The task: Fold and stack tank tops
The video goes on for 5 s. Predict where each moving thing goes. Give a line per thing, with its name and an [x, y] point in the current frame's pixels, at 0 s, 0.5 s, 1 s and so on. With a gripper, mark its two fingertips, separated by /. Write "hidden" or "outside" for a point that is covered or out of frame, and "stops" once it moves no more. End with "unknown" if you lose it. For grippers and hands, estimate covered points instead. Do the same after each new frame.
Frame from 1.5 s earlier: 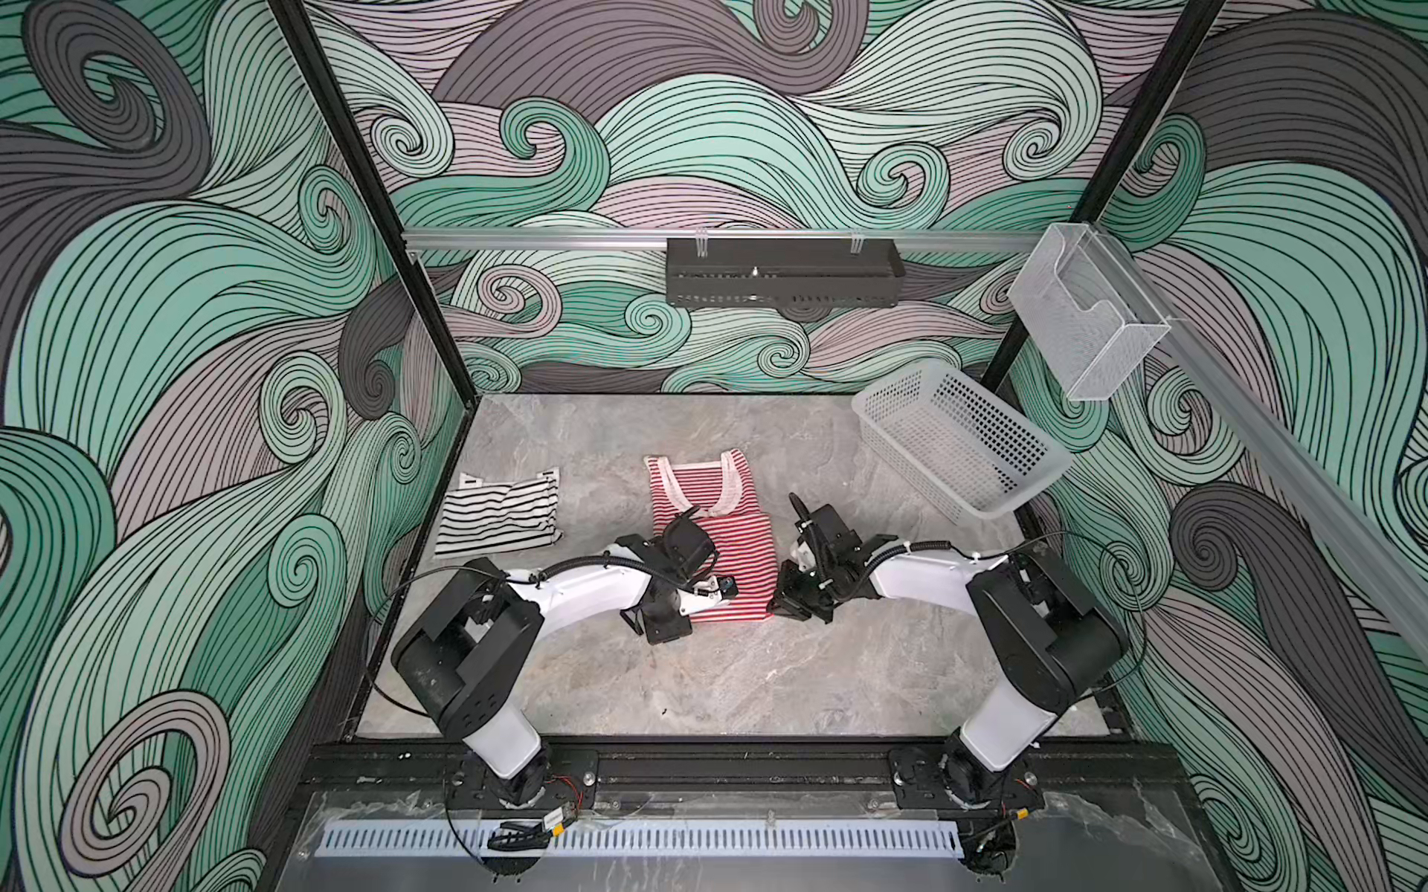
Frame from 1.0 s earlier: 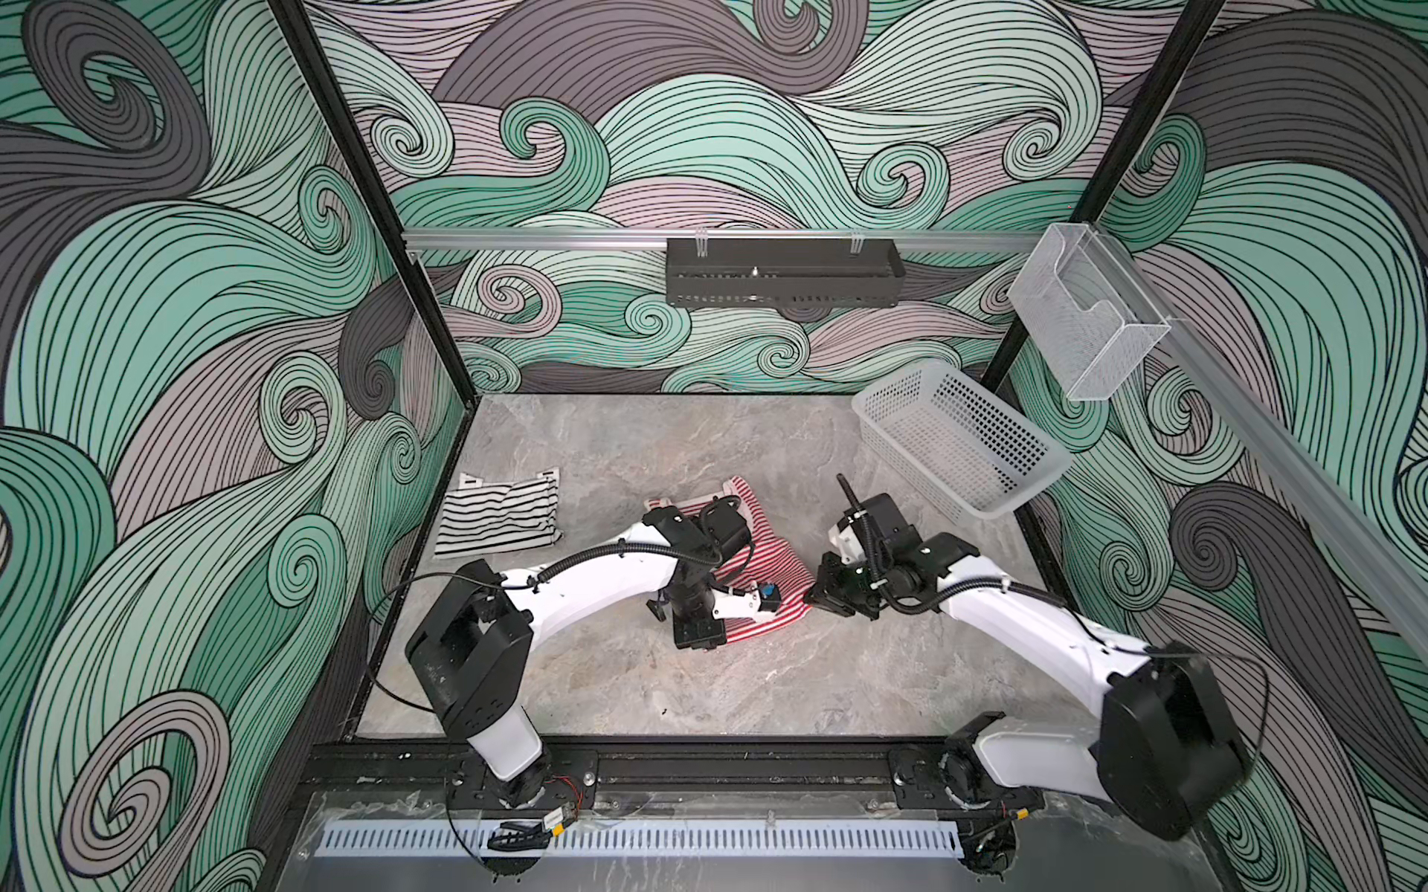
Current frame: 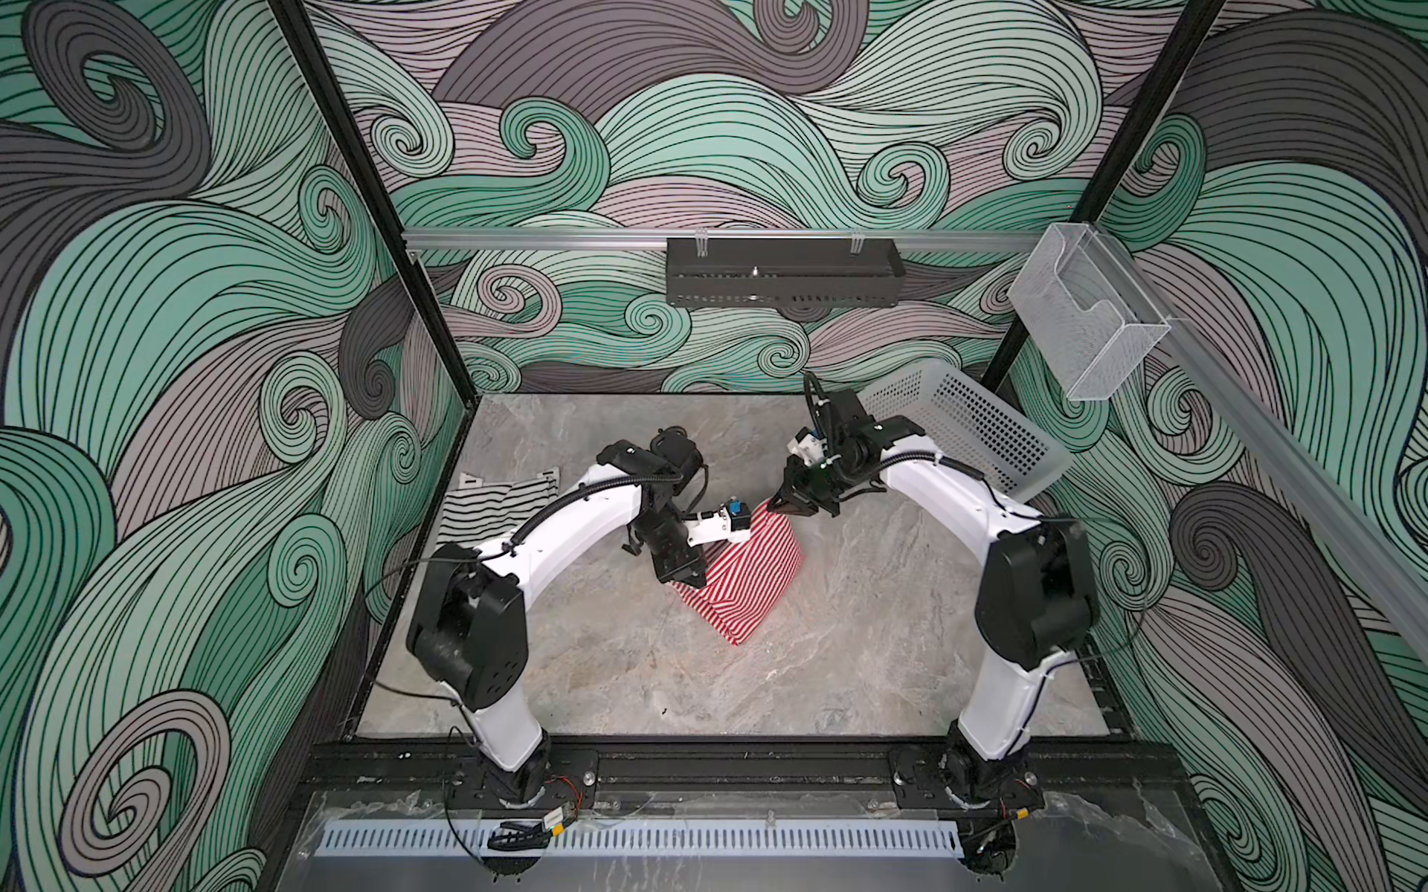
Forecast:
red-and-white striped tank top: [741, 573] [731, 566] [720, 559] [715, 557] [714, 554] [712, 544] [717, 547] [724, 554] [725, 564] [725, 575] [737, 569]
robot's left gripper: [702, 585]/[702, 585] [677, 567]/[677, 567] [654, 561]/[654, 561] [639, 535]/[644, 540] [636, 535]/[642, 540] [629, 531]/[636, 536] [660, 501]/[667, 508] [691, 552]/[696, 559] [679, 548]/[684, 555] [671, 560]/[675, 568] [664, 600]/[668, 608]
robot's right gripper: [770, 508]/[771, 509] [739, 495]/[739, 496] [727, 490]/[743, 496] [723, 509]/[723, 509] [717, 512]/[718, 512] [709, 497]/[713, 499] [727, 500]/[736, 504] [740, 542]/[748, 546] [730, 600]/[741, 604] [752, 557]/[758, 562] [769, 548]/[776, 554]

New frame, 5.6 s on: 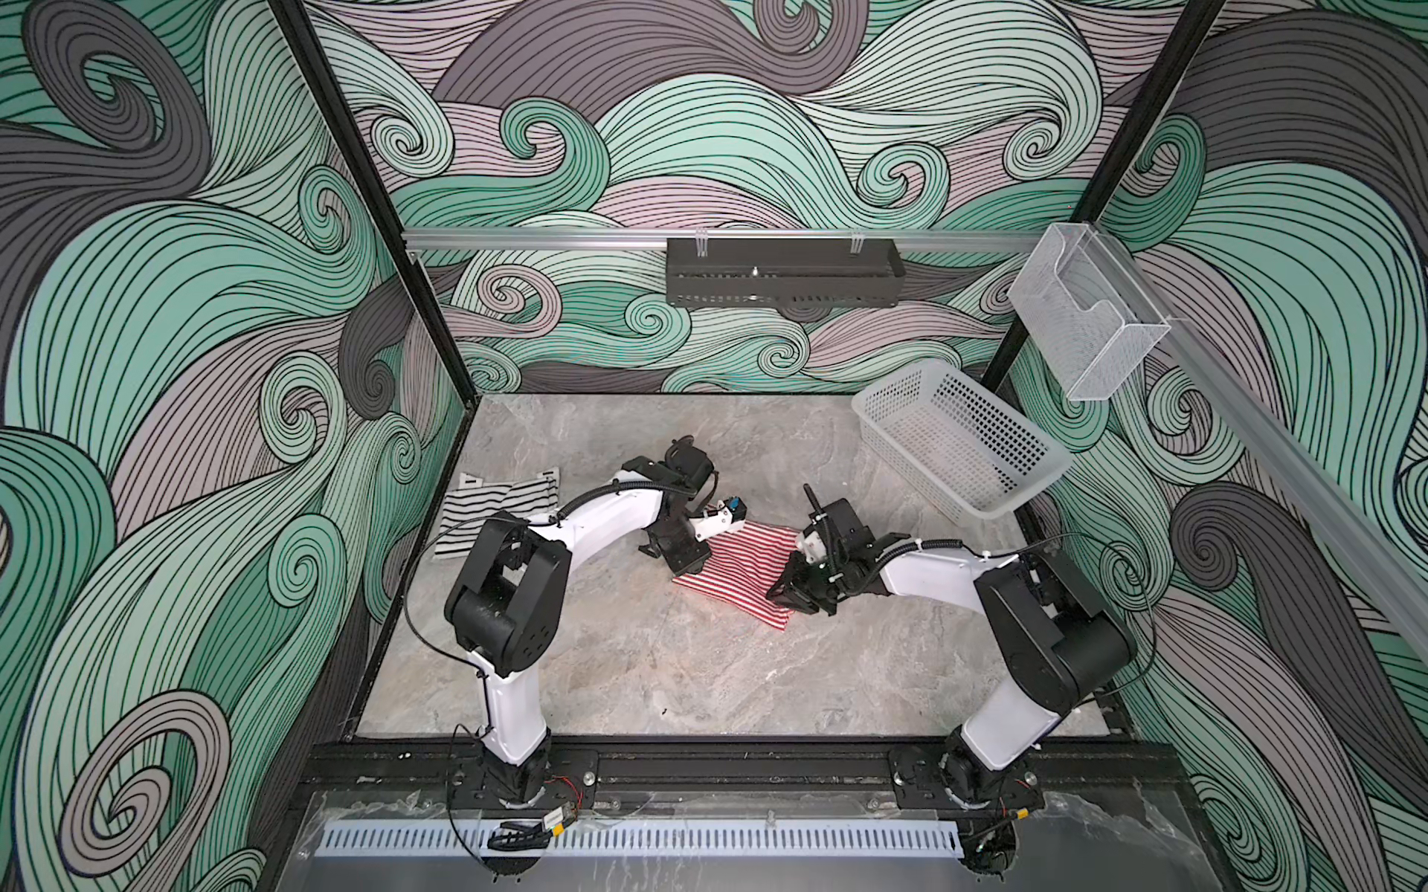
red-and-white striped tank top: [743, 571] [743, 571] [741, 566] [734, 564] [774, 575] [814, 586] [830, 591] stops
black-and-white striped tank top: [498, 515] [498, 515] [498, 515] [500, 513] [554, 522] [608, 531] [638, 539] [652, 544] [667, 550] [678, 563] [679, 568]
robot's left gripper: [695, 566]/[699, 573] [694, 586]/[698, 593] [611, 502]/[618, 508] [521, 522]/[529, 526] [565, 526]/[571, 531] [671, 548]/[677, 554] [684, 542]/[690, 548] [608, 549]/[615, 555] [660, 558]/[666, 565] [684, 577]/[689, 584] [696, 556]/[704, 569]
robot's right gripper: [768, 597]/[776, 602] [796, 571]/[805, 575] [746, 587]/[754, 591] [740, 578]/[748, 583] [786, 579]/[793, 585] [834, 599]/[841, 606] [852, 580]/[862, 590] [841, 588]/[853, 599] [850, 593]/[863, 605] [871, 586]/[897, 613] [881, 624]/[909, 655]

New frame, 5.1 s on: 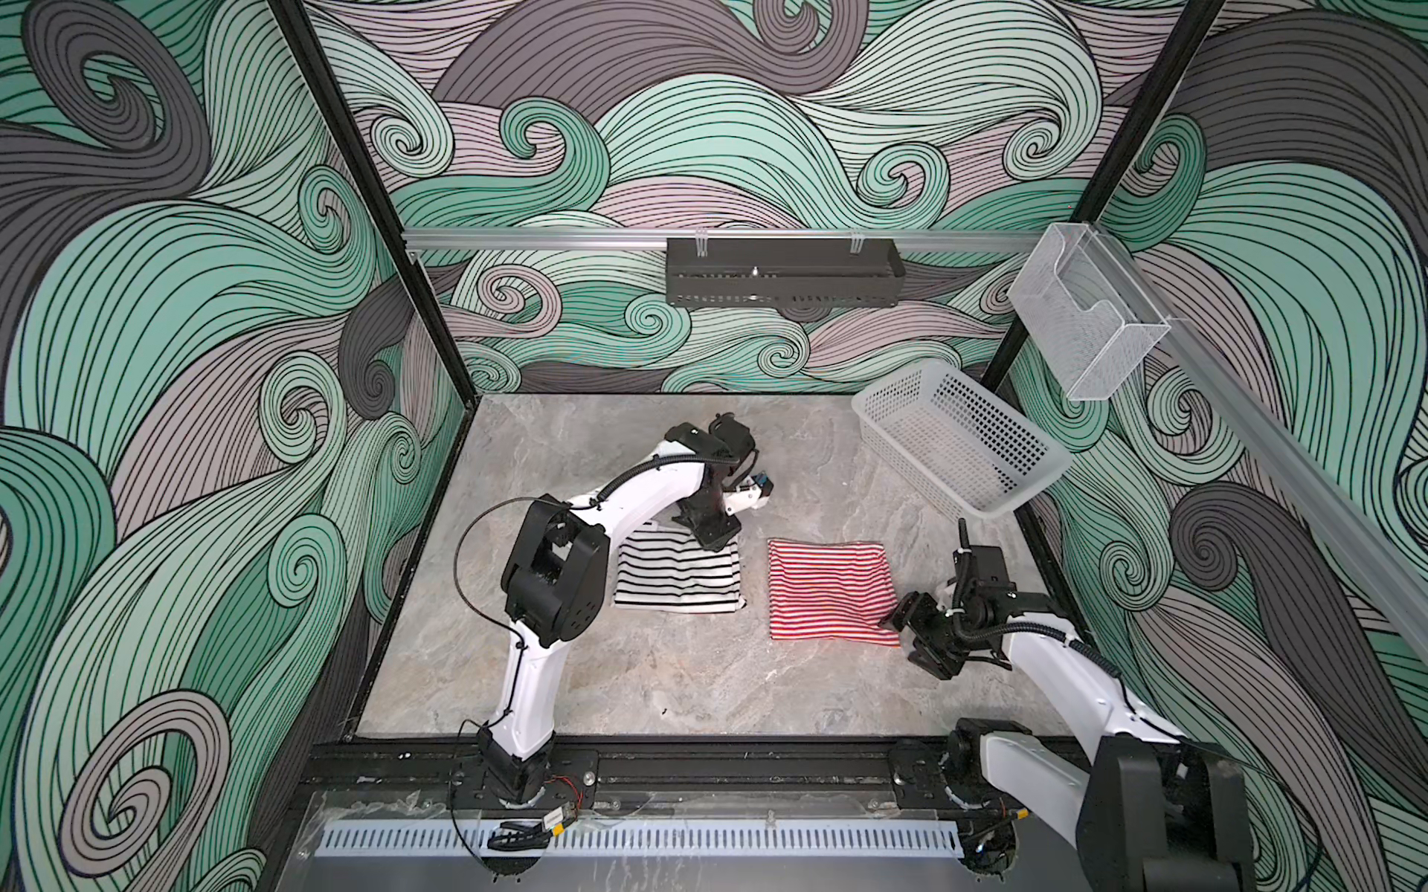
red-and-white striped tank top: [830, 591] [830, 591] [827, 591] [824, 591] [822, 590] [809, 567] [769, 552] [715, 550] [672, 549] [671, 558] [669, 573]
robot's left gripper: [711, 537]/[721, 552] [752, 548]/[764, 558] [765, 549]/[781, 558] [766, 550]/[783, 558] [774, 553]/[784, 557] [779, 545]/[779, 545] [727, 488]/[728, 488] [658, 511]/[659, 511] [638, 516]/[639, 516] [633, 525]/[636, 526] [622, 534]/[631, 537]
robot's right gripper: [880, 625]/[908, 656] [882, 614]/[899, 637] [882, 615]/[890, 627] [869, 617]/[881, 632] [871, 623]/[872, 625] [850, 590]/[851, 591] [786, 548]/[787, 548] [726, 547]/[727, 548] [709, 560]/[710, 561] [711, 585]/[713, 585] [715, 615]/[732, 620]

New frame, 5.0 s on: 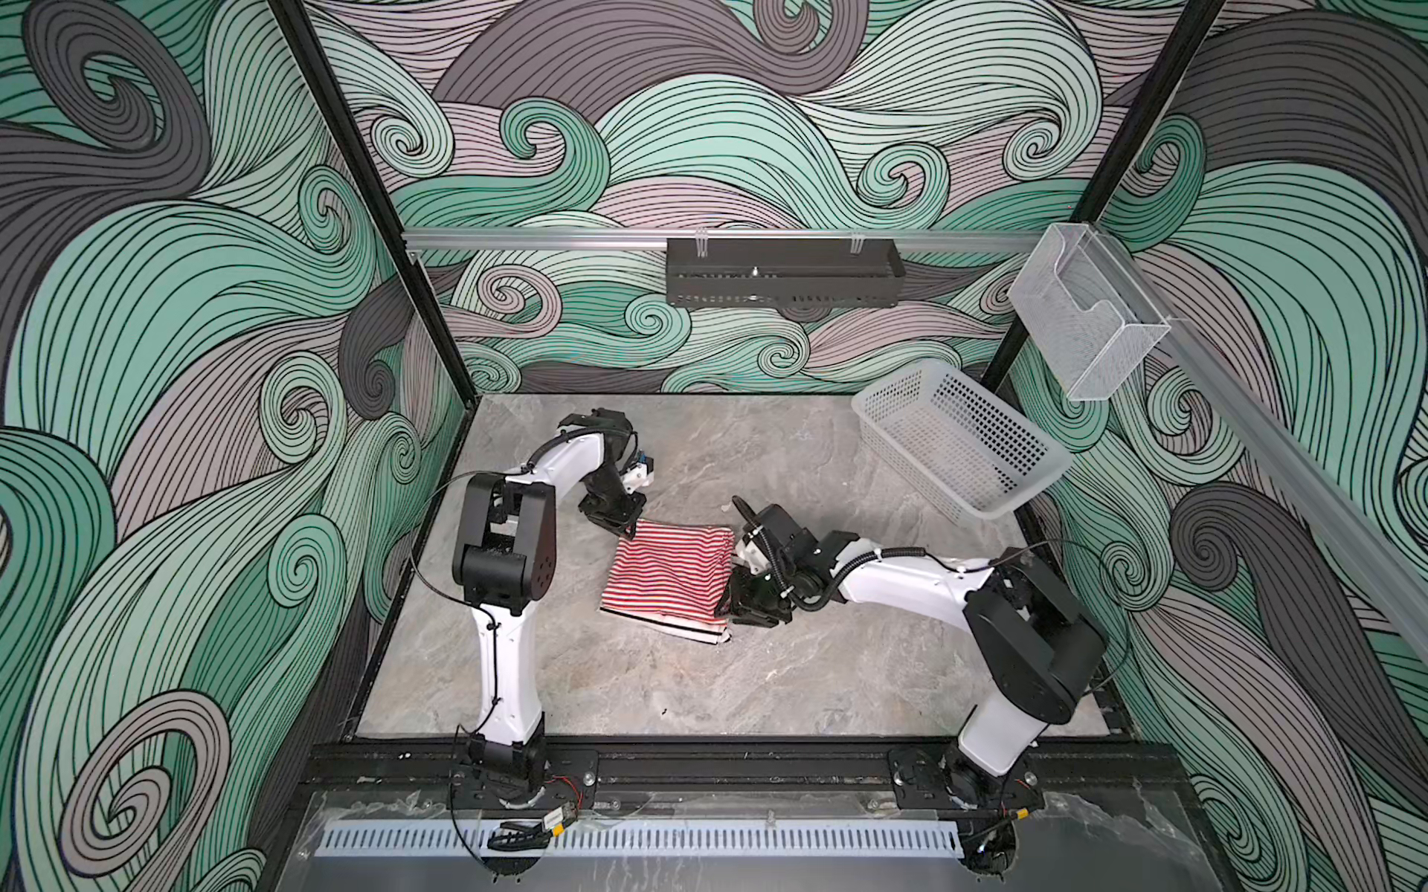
red-and-white striped tank top: [669, 573] [669, 573] [669, 575] [669, 577] [667, 582] [595, 555] [551, 541] [540, 540] [536, 540] [523, 534] [509, 524]
black-and-white striped tank top: [667, 591] [667, 591] [667, 591] [667, 593] [660, 598] [589, 571] [549, 556] [542, 553] [538, 553] [523, 548] [509, 539]
robot's left gripper: [622, 534]/[631, 537] [616, 526]/[627, 530] [626, 607]/[634, 612] [623, 607]/[631, 613] [612, 600]/[621, 607] [553, 581]/[563, 585] [487, 541]/[499, 544] [605, 525]/[615, 531] [608, 554]/[617, 559] [586, 556]/[595, 561] [572, 535]/[581, 539]
robot's right gripper: [715, 615]/[732, 620] [706, 593]/[706, 593] [709, 606]/[717, 608] [717, 585]/[724, 588] [732, 599]/[743, 603] [653, 569]/[665, 573] [630, 549]/[645, 556] [706, 541]/[721, 548] [737, 561]/[753, 567] [741, 555]/[756, 562] [745, 551]/[760, 558]

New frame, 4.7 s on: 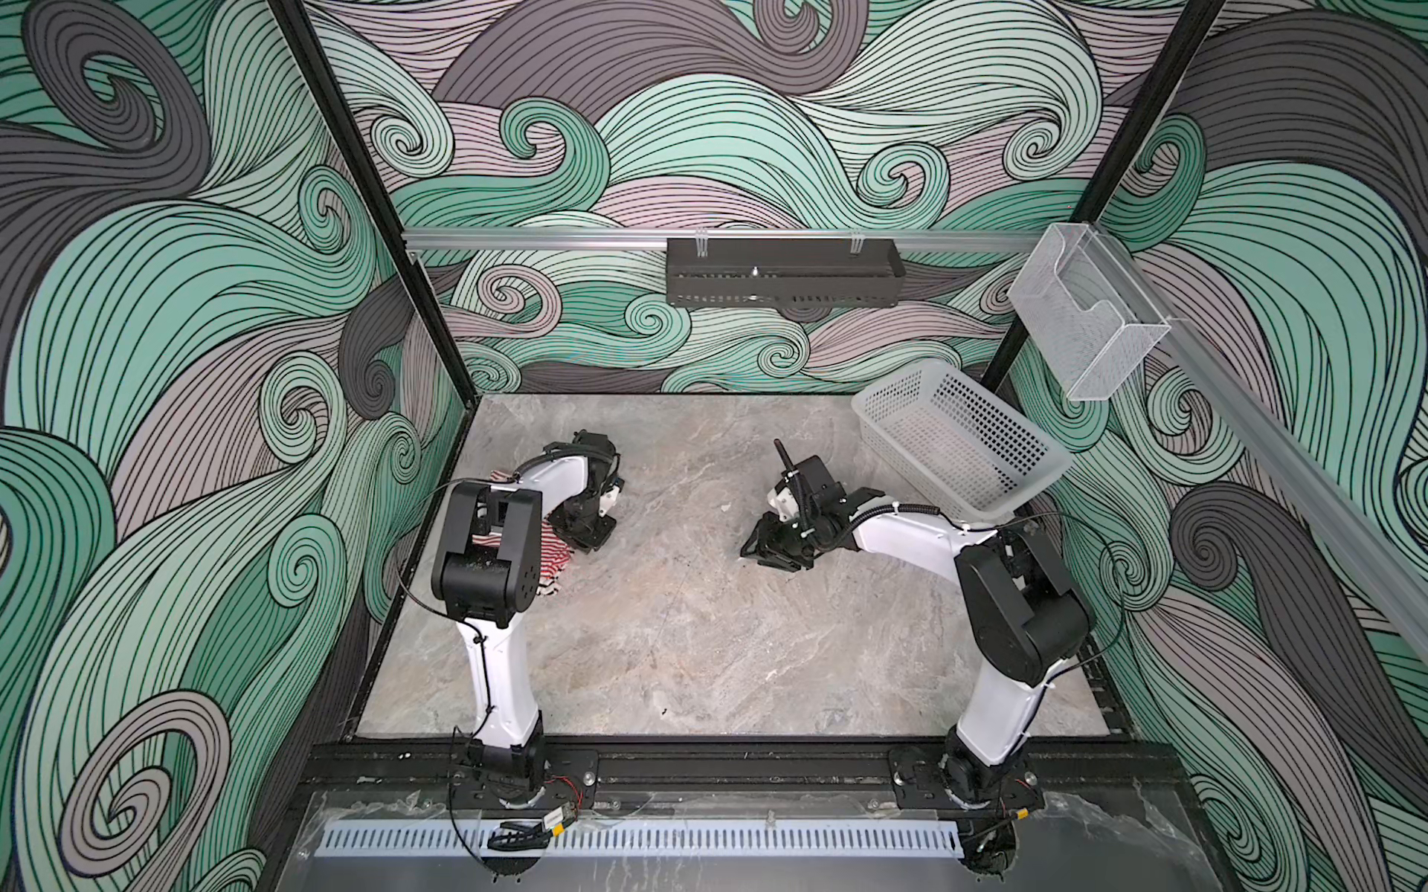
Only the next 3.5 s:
robot's left gripper: [576, 547]/[585, 552] [570, 527]/[579, 532] [583, 524]/[594, 527] [580, 521]/[628, 530] [564, 494]/[615, 501] [565, 480]/[614, 487] [556, 470]/[604, 472] [535, 520]/[585, 519]
robot's right gripper: [742, 553]/[758, 560] [748, 548]/[763, 555] [767, 532]/[788, 542] [857, 505]/[900, 507] [904, 505]/[959, 511] [888, 510]/[938, 512] stops

